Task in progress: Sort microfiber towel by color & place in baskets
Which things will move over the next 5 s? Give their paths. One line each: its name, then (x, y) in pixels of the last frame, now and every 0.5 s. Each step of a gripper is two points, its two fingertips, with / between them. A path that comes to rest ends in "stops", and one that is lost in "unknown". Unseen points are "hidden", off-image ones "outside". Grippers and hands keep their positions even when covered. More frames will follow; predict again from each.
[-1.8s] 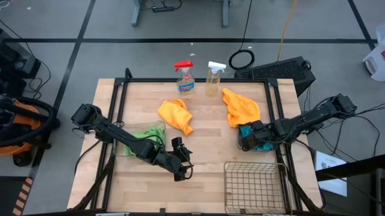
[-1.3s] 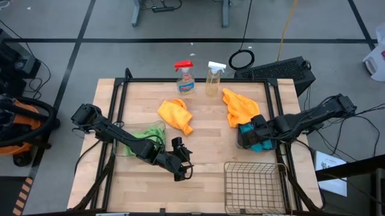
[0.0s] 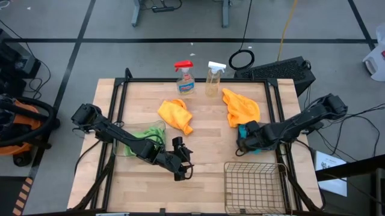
robot's right gripper: (249, 139)/(249, 139) (247, 143)/(247, 143) (250, 140)/(250, 140) (255, 152)/(255, 152) (256, 148)/(256, 148) (253, 146)/(253, 146) (254, 147)/(254, 147) (257, 135)/(257, 135) (257, 137)/(257, 137) (247, 126)/(247, 126) (236, 115)/(241, 112)

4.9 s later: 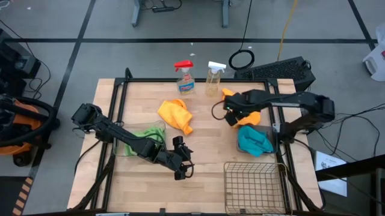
orange microfiber towel: (242, 109) (242, 109) (242, 109) (235, 110) (235, 121) (247, 150) (259, 179) (262, 195) (253, 189) (248, 186) (250, 186)
robot's left gripper: (193, 152)/(194, 164) (193, 152)/(193, 164) (192, 152)/(193, 164) (192, 151)/(193, 163) (193, 139)/(196, 151) (206, 141)/(208, 154) (205, 142)/(208, 154) (205, 141)/(209, 153) (205, 144)/(208, 156) (202, 145)/(205, 156) (198, 141)/(202, 152)
robot's right gripper: (238, 114)/(241, 112) (232, 118)/(240, 112) (236, 119)/(238, 117) (233, 113)/(233, 113) (243, 120)/(243, 120) (256, 158)/(256, 158) (277, 188)/(277, 188) (271, 203)/(271, 203) (259, 188)/(259, 188) (254, 188)/(254, 188) (253, 185)/(253, 185)

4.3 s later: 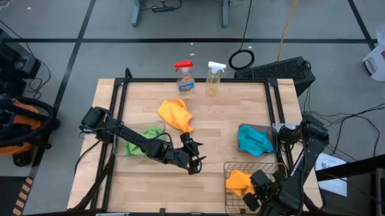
orange microfiber towel: (176, 115) (176, 115) (176, 115) (176, 115) (176, 115) (176, 115) (176, 115) (177, 118) (184, 131) (191, 144) (193, 154)
robot's left gripper: (203, 145)/(206, 157) (199, 143)/(202, 154) (198, 141)/(202, 152) (196, 142)/(199, 153) (190, 131)/(194, 142) (182, 117)/(187, 125) (180, 116)/(186, 126) (181, 124)/(184, 129) (183, 128)/(183, 129) (188, 139)/(188, 140) (190, 153)/(190, 153)
robot's right gripper: (258, 187)/(258, 187) (254, 186)/(254, 186) (251, 186)/(252, 185) (250, 187)/(252, 187) (253, 188)/(260, 184) (248, 192)/(255, 185) (248, 187)/(255, 179) (246, 185)/(252, 177) (241, 182)/(246, 173) (226, 178)/(230, 167) (201, 174)/(209, 156)

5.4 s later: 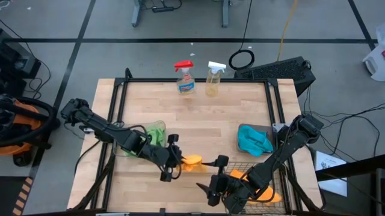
orange microfiber towel: (191, 163) (191, 167) (190, 173) (189, 179) (207, 190) (233, 192) (244, 189) (247, 188) stops
robot's left gripper: (187, 161)/(187, 162) (185, 166)/(185, 167) (186, 169)/(186, 169) (186, 170)/(185, 174) (179, 165)/(179, 179) (173, 162)/(175, 174) (177, 162)/(178, 174) (177, 162)/(178, 174) (176, 162)/(178, 174) (178, 159)/(180, 171) (178, 157)/(180, 169)
robot's right gripper: (197, 182)/(201, 163) (194, 179)/(199, 159) (186, 179)/(188, 165) (185, 175)/(185, 175) (205, 189)/(205, 189) (245, 192)/(245, 192) (246, 184)/(246, 184) (253, 182)/(253, 182) (246, 186)/(246, 185) (248, 197)/(250, 188) (250, 203)/(251, 200)

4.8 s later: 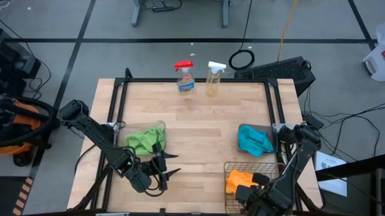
robot's left gripper: (178, 157)/(181, 169) (178, 158)/(180, 170) (177, 158)/(179, 170) (180, 157)/(182, 170) (177, 131)/(177, 139) (180, 115)/(180, 115) (178, 117)/(178, 118) (172, 120)/(172, 121) (169, 121)/(169, 121) (162, 121)/(162, 121) (154, 126)/(154, 126)
robot's right gripper: (250, 204)/(251, 198) (249, 193)/(249, 193) (247, 185)/(247, 185) (241, 171)/(241, 171) (220, 135)/(220, 135) (217, 122)/(217, 122) (219, 126)/(219, 126) (222, 128)/(222, 128) (226, 128)/(226, 128) (227, 128)/(227, 128) (230, 129)/(230, 129)

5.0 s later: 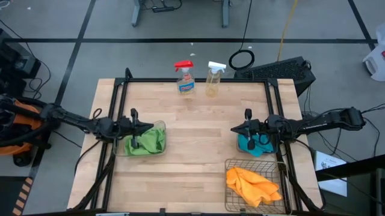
robot's right gripper: (230, 129)/(230, 129) (232, 132)/(232, 132) (234, 134)/(234, 134) (238, 126)/(238, 126) stops

